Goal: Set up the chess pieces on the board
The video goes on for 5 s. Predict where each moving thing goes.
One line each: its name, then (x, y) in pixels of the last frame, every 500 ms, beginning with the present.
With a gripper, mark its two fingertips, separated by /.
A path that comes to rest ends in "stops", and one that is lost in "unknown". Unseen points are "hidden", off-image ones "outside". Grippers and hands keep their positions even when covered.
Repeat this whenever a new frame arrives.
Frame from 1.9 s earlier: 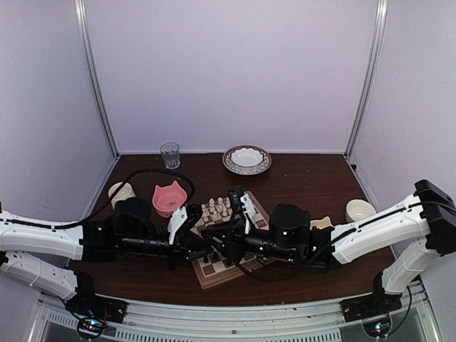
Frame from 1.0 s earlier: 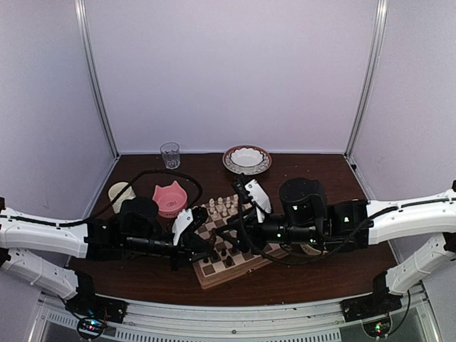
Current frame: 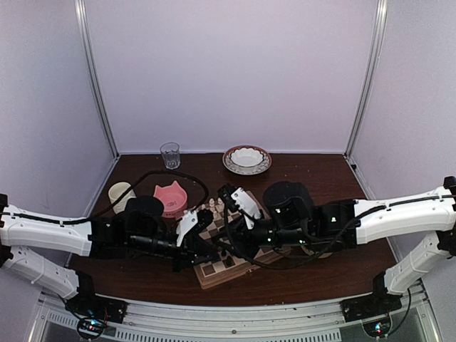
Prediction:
dark chess piece: hidden hidden hidden hidden hidden (269, 222) (263, 226) (224, 253) hidden hidden hidden
tall dark chess piece: hidden hidden hidden hidden hidden (197, 221) (192, 219) (180, 216) stops
robot's left gripper: (217, 253)/(218, 256) (217, 254)/(218, 257) (217, 254)/(218, 257) (217, 254)/(218, 257) (215, 247)/(216, 251) (202, 230)/(204, 232) (194, 223)/(196, 226) (182, 220)/(185, 222) (181, 219)/(184, 221) stops
robot's right gripper: (212, 240)/(220, 232) (213, 238)/(220, 230) (212, 237)/(221, 229) (214, 238)/(220, 233) (226, 232)/(229, 229) (263, 216)/(267, 214) (267, 219)/(270, 217) (229, 250)/(232, 248) (206, 266)/(209, 264) (203, 264)/(206, 261) (203, 265)/(206, 263)

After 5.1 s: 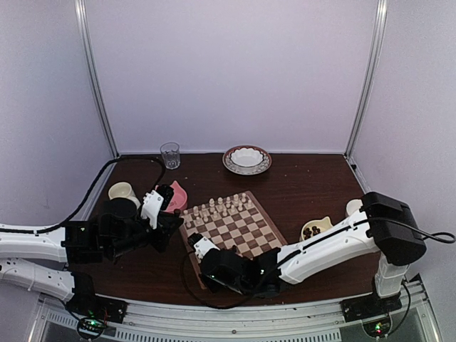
tall dark chess piece: (177, 214) (177, 214) (177, 214) (177, 214) (177, 214) (177, 214) (183, 220) (197, 231) (210, 243) hidden hidden
robot's left gripper: (179, 217)/(181, 219) (178, 217)/(181, 219) (179, 217)/(181, 219) (179, 217)/(181, 219) (179, 218)/(182, 220) (179, 218)/(182, 220) (180, 219)/(183, 221) (201, 237)/(203, 240) (211, 248)/(213, 251) stops
robot's right gripper: (201, 264)/(204, 262) (203, 263)/(206, 261) (204, 264)/(208, 261) (204, 265)/(209, 261) (205, 264)/(208, 262) (204, 264)/(208, 261) (202, 261)/(210, 255) (224, 243)/(234, 235) (221, 239)/(234, 233) (205, 246)/(216, 243) (205, 242)/(211, 241)

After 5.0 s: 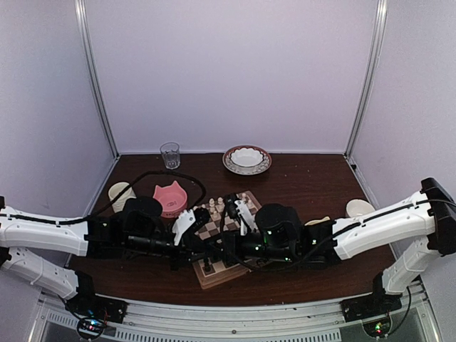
tall dark chess piece: hidden hidden hidden (187, 229) (188, 228) (191, 228) (195, 227) (203, 230) (210, 235) (212, 237) hidden
robot's left gripper: (212, 250)/(213, 253) (205, 236)/(211, 252) (189, 226)/(194, 243) (187, 224)/(192, 238) (187, 226)/(190, 236) (190, 231)/(191, 236) (190, 232)/(191, 235) (201, 235)/(202, 238) (206, 241)/(207, 244) (209, 242)/(210, 244) (210, 242)/(211, 244)
robot's right gripper: (205, 242)/(211, 241) (219, 239)/(223, 239) (202, 224)/(204, 225) (185, 223)/(186, 224) (191, 223)/(192, 224) (193, 221)/(194, 222) (196, 223)/(200, 224) (236, 205)/(248, 196) (250, 229)/(264, 204) (225, 269)/(222, 242) (216, 255)/(214, 235)

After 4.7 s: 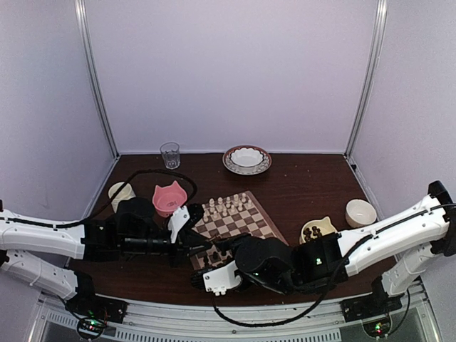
tall dark chess piece: (213, 238) hidden hidden hidden hidden hidden hidden (253, 238) (249, 245) stops
robot's left gripper: (209, 242)/(210, 245) (210, 241)/(211, 244) (209, 244)/(210, 246) (208, 245)/(209, 248) (208, 247)/(209, 250) (207, 244)/(210, 250) (198, 231)/(203, 244) (197, 229)/(203, 242) (199, 233)/(205, 246) (202, 235)/(209, 248) (216, 235)/(223, 247)
robot's right gripper: (219, 265)/(215, 241) (214, 253)/(211, 235) (214, 245)/(213, 236) (215, 246)/(213, 237) (217, 245)/(216, 236) (221, 243)/(221, 237) (253, 232)/(255, 226) (256, 243)/(259, 238) (250, 252)/(253, 248) stops

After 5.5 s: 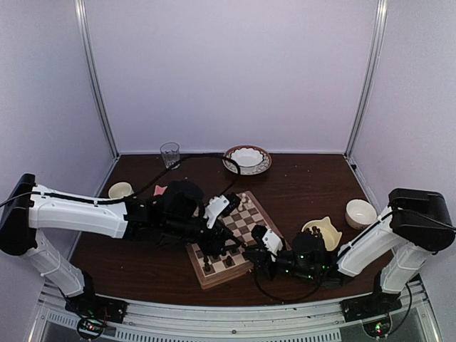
robot's left gripper: (232, 235)/(240, 244) (238, 240)/(244, 246) (242, 244)/(244, 246) (244, 241)/(246, 243) (247, 241)/(249, 243) (246, 249)/(248, 251) (246, 249)/(248, 251) (247, 250)/(248, 252) (247, 248)/(249, 250) (245, 242)/(253, 255) (210, 209)/(222, 220)
robot's right gripper: (244, 253)/(247, 249) (242, 252)/(245, 247) (242, 253)/(245, 248) (241, 252)/(251, 237) (274, 216)/(291, 208) (285, 192)/(307, 190) (295, 194)/(317, 193) (295, 190)/(317, 189) (295, 190)/(316, 189) (294, 190)/(316, 189) (276, 203)/(293, 196)

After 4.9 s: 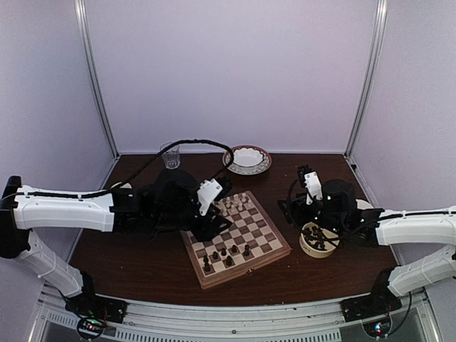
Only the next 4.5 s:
dark brown chess piece: (316, 232) (316, 232) (316, 232) (316, 232) hidden hidden hidden hidden (296, 202) (273, 194)
robot's left gripper: (219, 213)/(230, 225) (175, 202)/(194, 210) (171, 199)/(196, 209) (180, 206)/(201, 217) (183, 206)/(203, 217) (183, 206)/(203, 218) (182, 207)/(203, 218) (183, 205)/(203, 217) (193, 208)/(211, 219) (203, 209)/(217, 223)
robot's right gripper: (279, 201)/(297, 196) (274, 193)/(301, 188) (297, 193)/(314, 191) (314, 219)/(326, 218) (316, 229)/(323, 228) (317, 235)/(324, 235) (317, 237)/(323, 236) (322, 223)/(327, 223) (314, 208)/(317, 208) (269, 201)/(272, 199)

